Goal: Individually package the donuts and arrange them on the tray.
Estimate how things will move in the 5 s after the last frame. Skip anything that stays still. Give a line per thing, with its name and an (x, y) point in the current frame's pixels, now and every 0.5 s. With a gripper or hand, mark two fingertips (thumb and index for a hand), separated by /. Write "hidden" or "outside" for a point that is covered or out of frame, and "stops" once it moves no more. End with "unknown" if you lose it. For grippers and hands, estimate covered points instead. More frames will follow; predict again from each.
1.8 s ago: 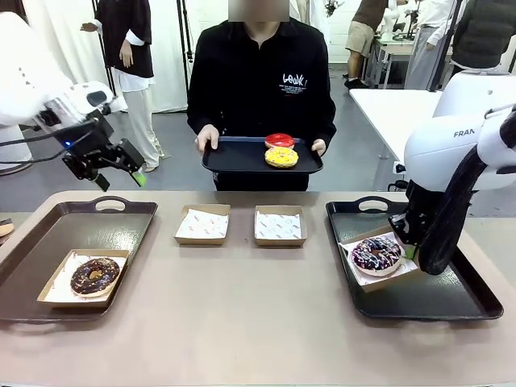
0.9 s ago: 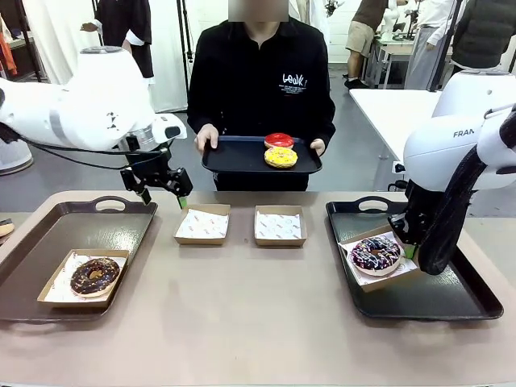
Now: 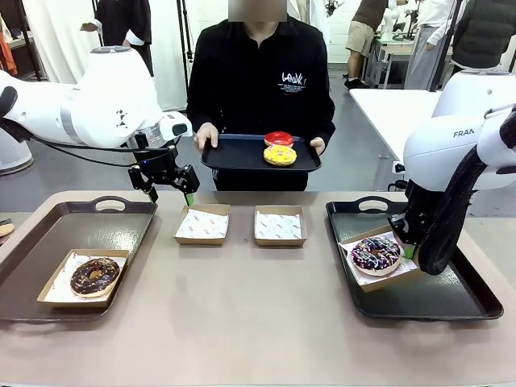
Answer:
chocolate donut with colorful drizzle: (377, 256) (373, 256) (389, 260) (387, 265) (386, 268) (384, 270) (381, 271) (380, 275) stops
paper-lined cardboard box: (381, 258) (378, 259) (393, 261) (392, 267) (391, 270) (389, 272) (386, 273) (386, 277) stops
paper-lined cardboard box: (203, 225) (203, 225) (203, 225) (203, 225) (203, 225) (203, 225) (203, 225) (203, 225) (203, 225) (203, 224) (204, 211)
robot's left gripper: (189, 203)/(157, 201) (190, 201)/(156, 200) (198, 202)/(164, 205) (201, 207)/(168, 210) (198, 212)/(165, 213) (197, 217)/(165, 217) (196, 218)/(164, 218) (188, 220)/(172, 220) (187, 222)/(173, 222) (180, 222)/(179, 222) (180, 211)/(179, 211)
robot's right gripper: (411, 254)/(410, 254) (409, 256)/(408, 256) (424, 260)/(423, 260) (422, 266)/(422, 266) (421, 270)/(421, 270) (420, 271)/(419, 270) (414, 273)/(413, 273) (432, 271)/(394, 269) (432, 271)/(393, 269) (434, 268)/(391, 264) (441, 250)/(404, 234)

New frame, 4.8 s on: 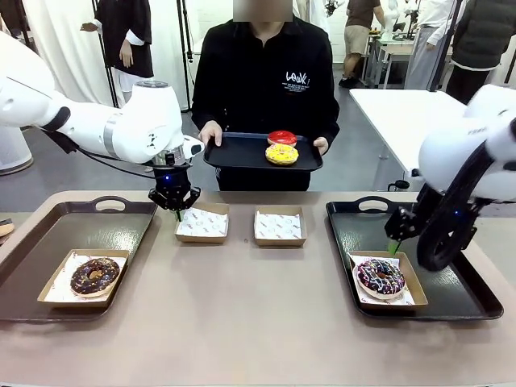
paper-lined cardboard box: (203, 223) (206, 192) (211, 169) (217, 164) (217, 164) (217, 164) (216, 165) (216, 166) (216, 166) (216, 166) (212, 165)
red glazed donut: (282, 139) (282, 138) (280, 138) (279, 140) (276, 139) (239, 128) (228, 153) (222, 168) stops
yellow sprinkled donut: (282, 154) (281, 153) (279, 154) (277, 156) (277, 157) (278, 156) (280, 155) (280, 155) (275, 157) (268, 159) (263, 160)
small black tray without handles: (263, 152) (262, 150) (260, 150) (258, 153) (257, 154) (259, 154) (261, 153) (261, 154) (256, 156) (250, 157) (244, 158)
hand on the left: (218, 145)/(205, 149) (217, 143)/(204, 148) (234, 133)/(225, 138) (277, 135)/(286, 131) (269, 141)/(289, 135) (224, 131)/(253, 123) (223, 133)/(245, 129) (218, 136)/(224, 138) (209, 142)/(198, 148) (201, 148)/(189, 154) (193, 152)/(182, 157)
hand on the right: (314, 144)/(319, 154) (313, 146)/(319, 154) (312, 148)/(318, 155) (310, 148)/(316, 156) (309, 149)/(315, 156) (310, 148)/(317, 155) (312, 148)/(318, 154) (311, 148)/(318, 154) (306, 150)/(313, 156) (300, 152)/(306, 157) (294, 153)/(301, 158)
robot's left gripper: (180, 219)/(179, 219) (181, 186)/(181, 186) (186, 154)/(186, 154) (192, 155)/(192, 155) (192, 154)/(192, 154) (192, 154)/(192, 154) (192, 154)/(192, 154) (192, 154)/(192, 154) (192, 154)/(192, 154) (192, 154)/(192, 154) (188, 154)/(188, 154)
robot's right gripper: (435, 259)/(393, 251) (474, 242)/(450, 212) (511, 253)/(502, 214) (506, 247)/(506, 209) (504, 245)/(504, 208) (507, 246)/(506, 209) (506, 246)/(506, 209) (506, 246)/(506, 209) (506, 246)/(506, 209) (506, 246)/(506, 209) (492, 231)/(488, 195)

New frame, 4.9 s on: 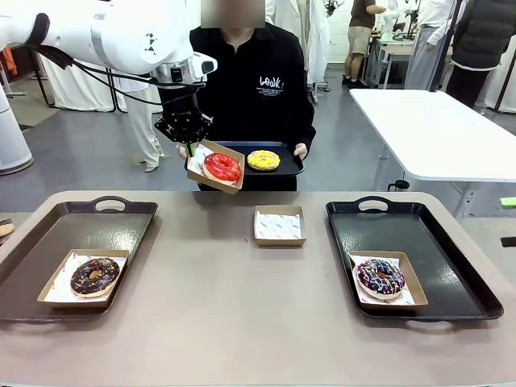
paper-lined cardboard box: (216, 166) (174, 162) (135, 181) (128, 186) (121, 191) (114, 197) (98, 204) (86, 209) (88, 209) (97, 206) (100, 205)
red glazed donut: (222, 168) (181, 164) (143, 183) (137, 188) (130, 194) (123, 199) (107, 207) (94, 213) (96, 212) (105, 210) (108, 209)
yellow sprinkled donut: (263, 160) (271, 157) (281, 156) (281, 155) (282, 155) (283, 155) (282, 154) (281, 154) (277, 158) stops
small black tray without handles: (244, 159) (252, 156) (261, 154) (262, 153) (263, 153) (264, 152) (263, 151) (262, 151) (260, 155) stops
hand on the left: (194, 153)/(182, 158) (199, 148)/(189, 153) (208, 148)/(200, 153) (210, 147)/(202, 153) (211, 147)/(203, 153) (213, 147)/(205, 152) (212, 146)/(203, 152) (211, 146)/(202, 152) (208, 149)/(200, 155) stops
hand on the right: (294, 154)/(301, 159) (302, 150)/(309, 156) (312, 149)/(318, 155) (314, 149)/(319, 155) (316, 148)/(321, 155) (318, 148)/(322, 156) (318, 146)/(322, 154) (317, 145)/(321, 153) outside outside outside
robot's left gripper: (191, 154)/(191, 154) (149, 150)/(149, 150) (107, 169)/(107, 169) (83, 188)/(83, 188) (84, 187)/(84, 187) (84, 187)/(84, 187) (67, 189)/(67, 189) (57, 200)/(57, 200) (61, 199)/(61, 199) (71, 198)/(71, 198) (76, 194)/(76, 194)
robot's right gripper: (500, 240)/(498, 204) (444, 175)/(430, 140) (403, 180)/(376, 154) (381, 197)/(351, 179) (382, 198)/(352, 179) (381, 197)/(352, 179) (366, 188)/(333, 177) (332, 195)/(300, 188) (318, 216)/(286, 212) (320, 226)/(288, 225) (320, 223)/(288, 222)

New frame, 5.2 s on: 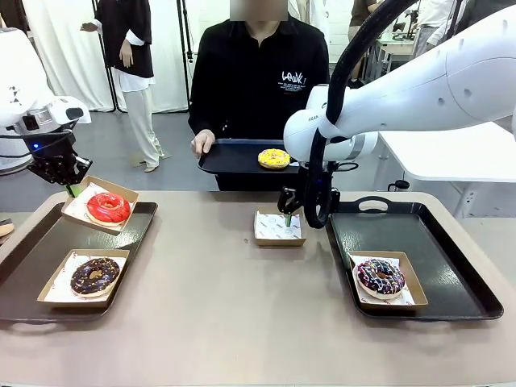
paper-lined cardboard box: (100, 205) (100, 209) (99, 213) (99, 218) (98, 221) (97, 224) stops
paper-lined cardboard box: (280, 226) (280, 226) (280, 226) (280, 226) (279, 226) (278, 226) (280, 213) (282, 190) (282, 180) (282, 173) (282, 166)
red glazed donut: (108, 209) (107, 213) (107, 216) (106, 220) (105, 222) stops
yellow sprinkled donut: (274, 159) (275, 159) (276, 159) (277, 160) (277, 159) (277, 159) (277, 159) (277, 159) (276, 154) (275, 149) (275, 143)
hand on the left: (206, 152)/(198, 156) (207, 151)/(199, 156) (208, 151)/(200, 156) (209, 151)/(202, 156) (208, 150)/(201, 156) (208, 150)/(201, 156) (207, 150)/(200, 155) (206, 149)/(199, 155) (222, 149)/(224, 151) (242, 148)/(256, 146) (262, 148)/(288, 141)
robot's left gripper: (76, 194)/(75, 194) (75, 196)/(75, 196) (75, 203)/(75, 203) (80, 208)/(70, 207) (85, 208)/(64, 207) (89, 206)/(59, 205) (96, 201)/(62, 203) (49, 166)/(19, 187) outside outside outside
robot's right gripper: (320, 224)/(289, 223) (318, 224)/(286, 223) (317, 224)/(286, 223) (310, 227)/(292, 227) (306, 228)/(296, 228) (300, 228)/(300, 228) (298, 224)/(297, 224) (306, 189)/(306, 189) (313, 166)/(313, 166) (309, 167)/(308, 167) (308, 168)/(308, 168)

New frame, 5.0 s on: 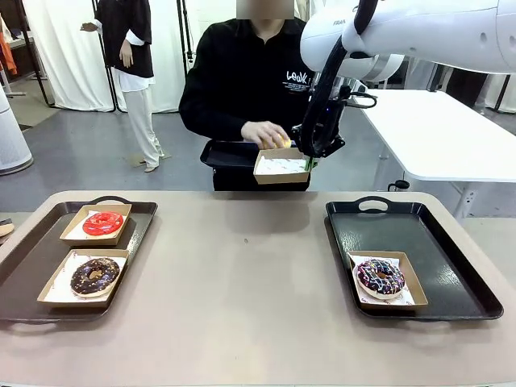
paper-lined cardboard box: (282, 166) (282, 167) (282, 168) (281, 168) (281, 168) (294, 168) (355, 163) (404, 186) (406, 199) (403, 201) (394, 209)
yellow sprinkled donut: (275, 143) (277, 153) (280, 162) (281, 166) (281, 166) (292, 166) (347, 163) (395, 187) (398, 199) (395, 201) (386, 210)
small black tray without handles: (260, 155) (260, 156) (260, 157) (255, 159) (247, 163) (242, 165) (250, 162) (283, 152) (324, 138) (353, 129) (379, 127)
hand on the left: (262, 148)/(288, 141) (262, 157)/(290, 147) (263, 166)/(292, 154) (244, 167)/(264, 159) (212, 164)/(217, 164) (188, 161)/(181, 167) (195, 159)/(189, 165) (238, 155)/(233, 163) (294, 146)/(290, 153) (345, 141)/(340, 147) (388, 142)/(384, 148)
hand on the right: outside outside outside outside outside outside (298, 156)/(305, 158) (314, 138)/(324, 142) (331, 121)/(347, 123) (338, 114)/(359, 113) (349, 113)/(367, 113)
robot's right gripper: (308, 168)/(308, 168) (308, 168)/(308, 168) (308, 168)/(308, 168) (308, 168)/(308, 168) (308, 168)/(308, 168) (309, 168)/(309, 168) (379, 164)/(378, 164) (440, 190)/(439, 190) (428, 205)/(428, 205) (431, 202)/(431, 201) (417, 212)/(416, 212)

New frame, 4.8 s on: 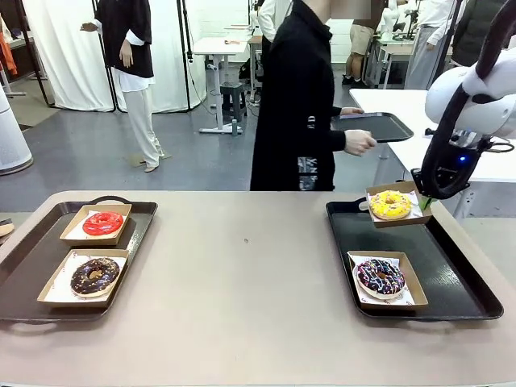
paper-lined cardboard box: (398, 204) (387, 218) (389, 227) stops
yellow sprinkled donut: (390, 205) (380, 219) (382, 227) stops
small black tray without handles: (367, 127) (397, 127) (421, 135) (425, 138) (429, 142) (433, 145) stops
hand on the left: (375, 142)/(370, 148) (408, 143)/(404, 150) (428, 150)/(427, 156) (433, 154)/(432, 161) (437, 157)/(437, 165) (441, 161)/(442, 169) (442, 161)/(444, 169) (442, 162)/(446, 169) stops
hand on the right: (340, 114)/(362, 113) (362, 112)/(374, 114) (385, 115)/(399, 116) (392, 120)/(404, 120) (400, 125)/(409, 123) (406, 129)/(413, 126) stops
robot's right gripper: (423, 207)/(423, 207) (411, 220)/(411, 220) (424, 224)/(400, 221) (436, 213)/(407, 209) (469, 204)/(430, 197) (475, 214)/(434, 206) (470, 207)/(443, 186) (489, 187)/(500, 151) (514, 205)/outside (512, 212)/outside (512, 212)/outside

